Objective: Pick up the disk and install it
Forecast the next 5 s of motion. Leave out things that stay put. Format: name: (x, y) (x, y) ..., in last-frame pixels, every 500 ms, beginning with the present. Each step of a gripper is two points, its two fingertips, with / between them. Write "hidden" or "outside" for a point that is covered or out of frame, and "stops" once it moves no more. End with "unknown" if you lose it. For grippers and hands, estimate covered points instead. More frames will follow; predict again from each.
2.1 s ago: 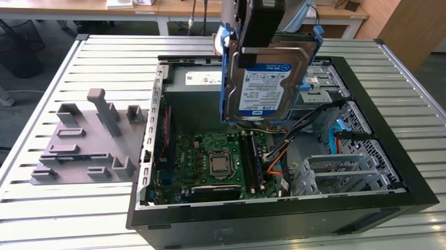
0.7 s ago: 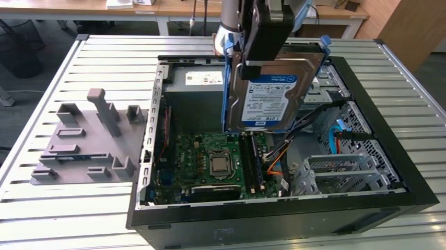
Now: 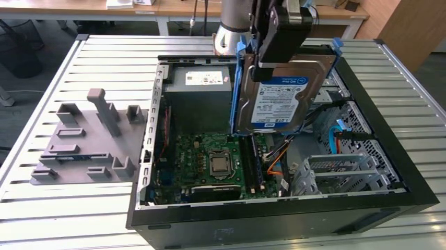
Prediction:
hard disk in blue caddy: (282, 91) (284, 93) (287, 96) (289, 101) (292, 105) (294, 108) (297, 111) (300, 113) (303, 115) (310, 116) (317, 117)
gripper: (257, 66)/(261, 80) (260, 67)/(264, 81) (261, 71)/(265, 86) (263, 76)/(267, 91) (265, 80)/(269, 95) (270, 83)/(274, 98) (274, 86)/(279, 102) (275, 89)/(280, 105) (278, 90)/(283, 106) (288, 91)/(294, 107) (294, 93)/(300, 109)

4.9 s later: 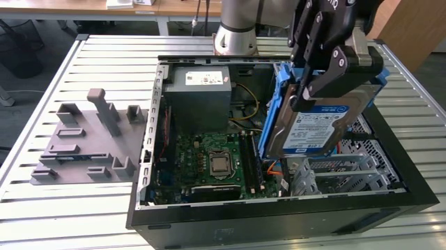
hard disk in blue caddy: (316, 116) (319, 119) (323, 121) (328, 122) (335, 123) (338, 124) (339, 124) (345, 124) (351, 125) (356, 125) (358, 125)
gripper: (294, 92)/(300, 108) (296, 96)/(302, 113) (301, 99)/(307, 115) (307, 100)/(314, 116) (313, 100)/(321, 117) (315, 100)/(323, 117) (317, 100)/(325, 117) (324, 101)/(332, 117) (332, 101)/(340, 118) (337, 102)/(346, 118) (339, 102)/(347, 119)

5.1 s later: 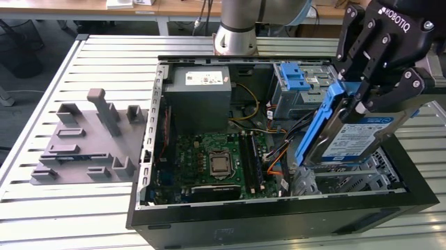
hard disk in blue caddy: (358, 125) (362, 125) (365, 126) (367, 127) (369, 127) (370, 128) (370, 129) (371, 129) (371, 130) stops
gripper: (339, 102)/(348, 119) (344, 103)/(353, 119) (347, 104)/(357, 120) (350, 105)/(359, 121) (353, 105)/(363, 121) (355, 106)/(364, 122) (355, 107)/(364, 123) (356, 108)/(365, 124) (355, 109)/(365, 125) (354, 110)/(364, 126) (353, 112)/(362, 128)

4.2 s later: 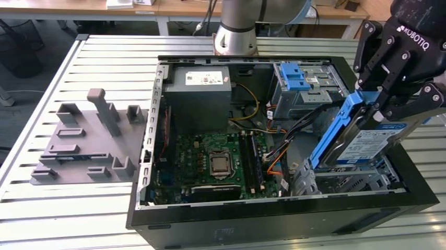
hard disk in blue caddy: (371, 130) (370, 132) (369, 133) (367, 135) (366, 137) (365, 139) (363, 141) (362, 142) (361, 143) stops
gripper: (355, 110)/(364, 125) (354, 111)/(363, 127) (352, 113)/(362, 129) (351, 115)/(360, 131) (349, 118)/(358, 133) (348, 120)/(356, 135) (347, 121)/(355, 137) (346, 122)/(354, 137) (345, 123)/(354, 138) (344, 125)/(352, 140) (343, 127)/(351, 142)

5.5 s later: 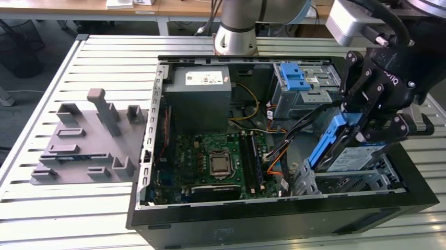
hard disk in blue caddy: (358, 147) (357, 148) (355, 150) (353, 151) (352, 153) (350, 155) (347, 160) (343, 166) (338, 173) (334, 179) (334, 179)
gripper: (342, 128)/(350, 143) (341, 130)/(348, 145) (339, 132)/(347, 147) (338, 134)/(345, 149) (336, 136)/(343, 151) (335, 138)/(342, 152) (335, 138)/(342, 153) (335, 138)/(341, 153) (334, 136)/(343, 155) (333, 137)/(342, 156) (334, 143)/(338, 153)

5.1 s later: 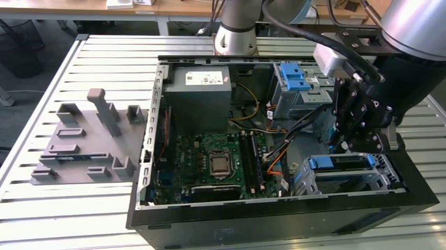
gripper: (335, 145)/(337, 151) (336, 148)/(336, 149) (336, 148)/(336, 149) (336, 148)/(336, 149) (338, 148)/(338, 149) (343, 148)/(343, 149) (349, 148)/(349, 148) (354, 148)/(354, 148) (356, 147)/(356, 147) (358, 146)/(358, 146) (364, 145)/(364, 145)

